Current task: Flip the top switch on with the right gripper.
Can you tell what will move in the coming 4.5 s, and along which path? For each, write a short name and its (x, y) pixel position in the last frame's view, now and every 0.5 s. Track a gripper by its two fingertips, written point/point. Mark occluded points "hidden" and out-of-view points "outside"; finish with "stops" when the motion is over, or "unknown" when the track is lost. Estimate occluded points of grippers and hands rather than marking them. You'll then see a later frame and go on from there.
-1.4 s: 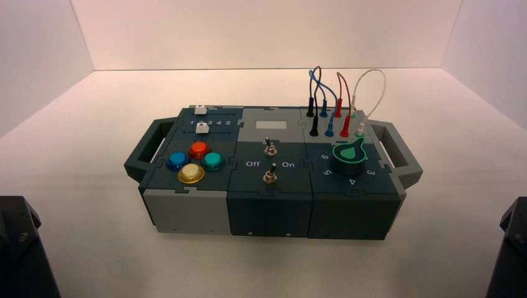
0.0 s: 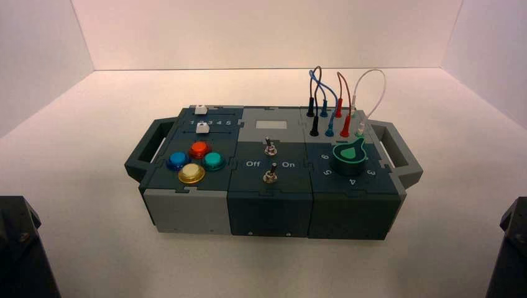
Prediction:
robot's left gripper: outside (108, 7)/(109, 7) (134, 88)/(134, 88) (151, 115)/(151, 115) (157, 145)/(157, 145) (161, 150)/(161, 150) stops
robot's right gripper: outside outside (315, 46)/(316, 46) (274, 63)/(275, 63) (270, 93)/(271, 93) (249, 120)/(250, 120) (251, 134)/(252, 134) (253, 145)/(253, 145) (268, 141)/(268, 141) (276, 126)/(277, 126)

